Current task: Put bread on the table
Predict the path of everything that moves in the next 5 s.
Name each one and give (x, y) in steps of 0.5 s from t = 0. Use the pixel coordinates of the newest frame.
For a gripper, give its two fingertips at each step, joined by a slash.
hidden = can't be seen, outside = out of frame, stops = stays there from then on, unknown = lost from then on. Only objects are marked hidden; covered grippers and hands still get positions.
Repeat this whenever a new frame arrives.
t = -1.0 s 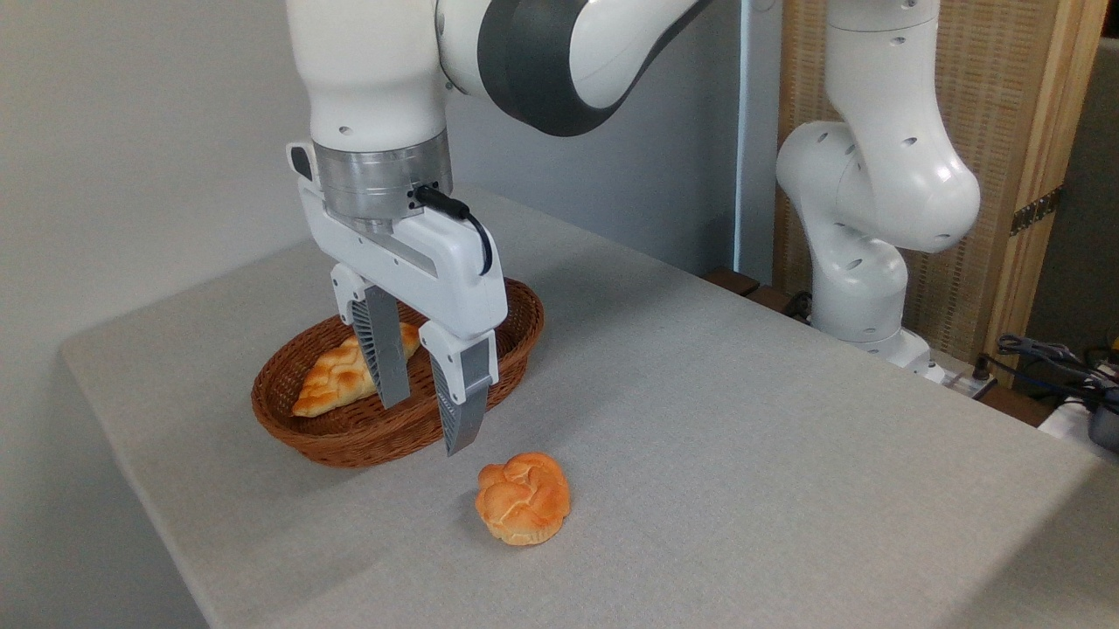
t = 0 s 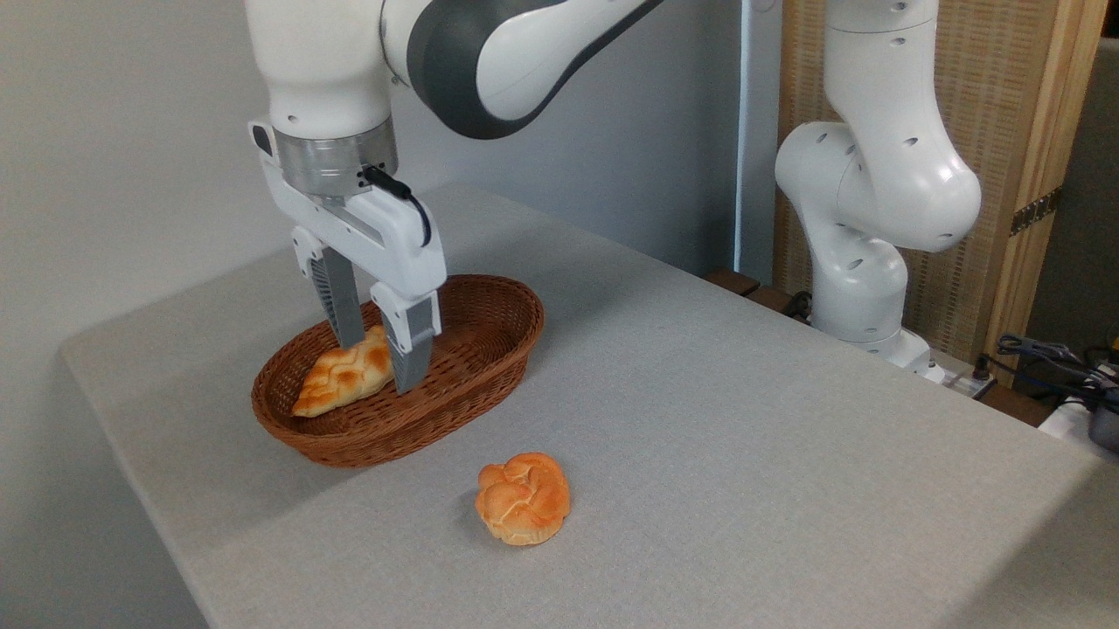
long braided bread: (357, 370) (357, 370) (357, 370) (357, 369) (360, 369) (359, 370) (368, 354) (385, 327) (479, 366) (550, 402) (566, 412)
robot gripper: (351, 342)/(409, 390) (352, 327)/(396, 366) (354, 330)/(390, 366) (349, 343)/(384, 380) (357, 355)/(392, 393) (362, 363)/(387, 392) (370, 348)/(395, 374) (379, 316)/(413, 344) (472, 355)/(510, 388) (542, 391)/(584, 424) (561, 404)/(605, 437)

